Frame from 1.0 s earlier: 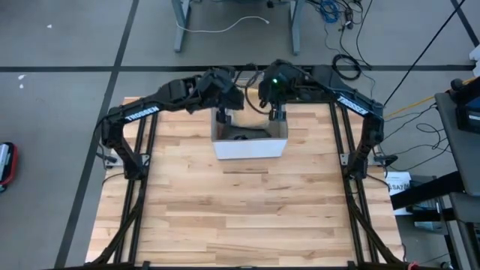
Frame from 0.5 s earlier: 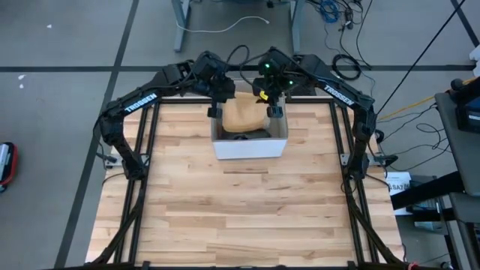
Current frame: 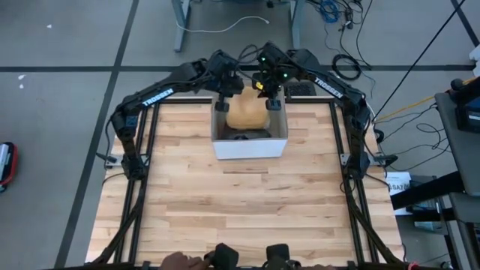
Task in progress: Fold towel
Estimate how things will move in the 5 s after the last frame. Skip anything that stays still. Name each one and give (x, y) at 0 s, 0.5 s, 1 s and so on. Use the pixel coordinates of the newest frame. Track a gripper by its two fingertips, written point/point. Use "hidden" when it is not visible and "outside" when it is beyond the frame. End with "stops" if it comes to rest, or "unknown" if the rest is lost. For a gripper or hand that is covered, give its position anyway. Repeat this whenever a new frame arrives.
orange towel: (247, 110) (250, 120) (251, 125) (251, 127) stops
robot's left gripper: (237, 89)/(236, 90) (238, 103)/(238, 104) (237, 137)/(235, 142) (247, 132)/(243, 140) (244, 124)/(239, 135) (207, 127)/(203, 140) (185, 127)/(182, 140) (175, 131)/(174, 143) (192, 144)/(191, 155) (197, 157)/(196, 167) (193, 159)/(193, 168)
robot's right gripper: (259, 97)/(259, 97) (262, 106)/(262, 106) (272, 144)/(271, 141) (266, 136)/(262, 130) (289, 119)/(282, 108) (340, 137)/(333, 123) (343, 156)/(337, 143) (324, 161)/(319, 149) (314, 163)/(309, 152) (308, 170)/(303, 159) (305, 170)/(301, 159)

